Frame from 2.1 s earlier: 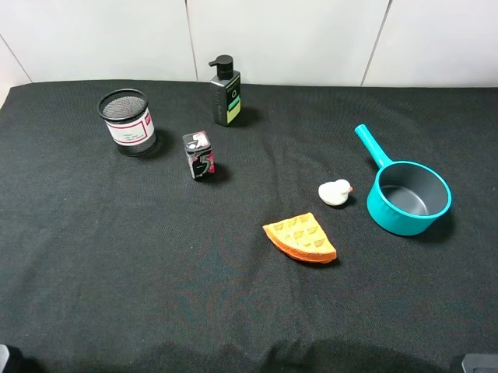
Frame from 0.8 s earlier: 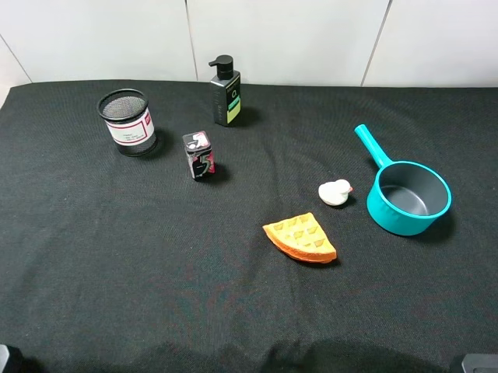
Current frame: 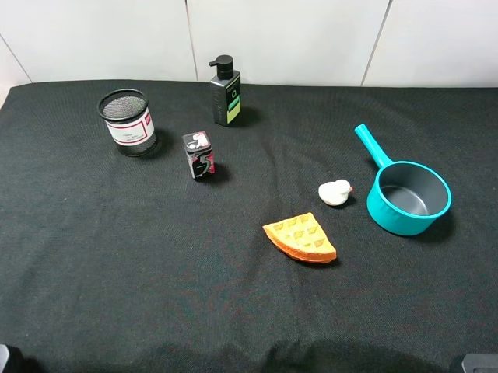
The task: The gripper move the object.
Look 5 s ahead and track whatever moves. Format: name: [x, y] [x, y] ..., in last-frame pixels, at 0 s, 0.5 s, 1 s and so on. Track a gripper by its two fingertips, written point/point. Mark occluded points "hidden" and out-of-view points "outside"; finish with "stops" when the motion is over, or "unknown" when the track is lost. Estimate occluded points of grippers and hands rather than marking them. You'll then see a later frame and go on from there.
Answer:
black robot gripper: outside outside outside outside [459, 174]/[486, 174] [399, 191]/[445, 194] [348, 218]/[391, 211] [313, 249]/[350, 223] [293, 266]/[330, 231] [289, 266]/[325, 228] [288, 263]/[324, 222]

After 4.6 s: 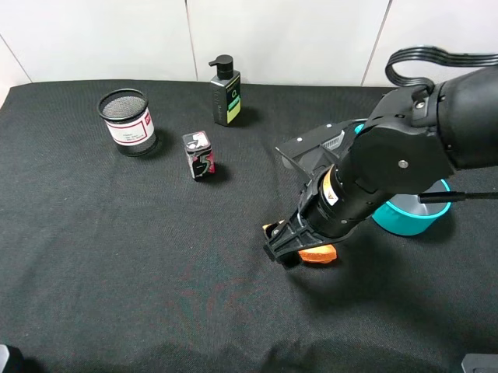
orange toy waffle wedge: [301, 239] [301, 239] [301, 239] [301, 239] [301, 239] [301, 239] [301, 238] [302, 238] [302, 235] [309, 225] [342, 214]
black robot gripper: [289, 264]/[325, 225] [288, 262]/[324, 221] [286, 260]/[322, 217] [286, 263]/[321, 217] [284, 263]/[318, 216] [285, 263]/[319, 216] [288, 263]/[319, 218] [293, 258]/[314, 222] [294, 255]/[315, 220] [304, 245]/[323, 209] [341, 237]/[358, 199]

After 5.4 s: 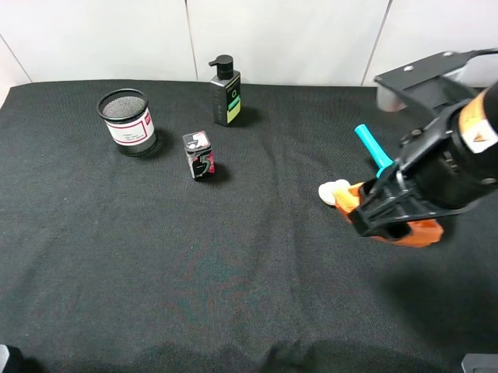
orange toy waffle wedge: [391, 211] [406, 207] [413, 168] [385, 121] [351, 93] [318, 78] [295, 78] [280, 96] [276, 113] [273, 121] [272, 119]
black robot gripper: [395, 235]/[409, 194] [419, 235]/[425, 192] [417, 188]/[433, 154] [372, 137]/[404, 107] [332, 107]/[369, 81] [302, 91]/[336, 68] [280, 90]/[311, 70] [267, 106]/[296, 88] [264, 123]/[291, 105] [260, 130]/[288, 112] [260, 129]/[288, 110]

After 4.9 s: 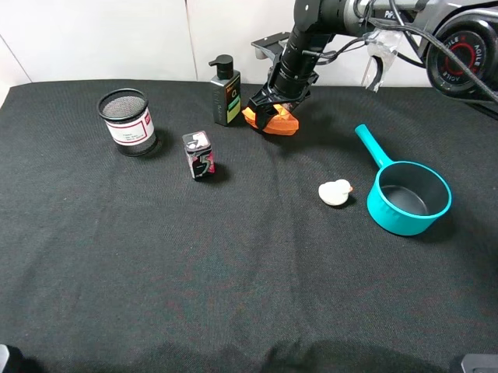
black robot gripper: [260, 128]/[287, 110] [259, 130]/[289, 110] [258, 131]/[292, 110] [258, 131]/[292, 110] [263, 120]/[297, 101] [323, 105]/[359, 85] [383, 90]/[420, 68] [443, 75]/[482, 52] outside outside outside

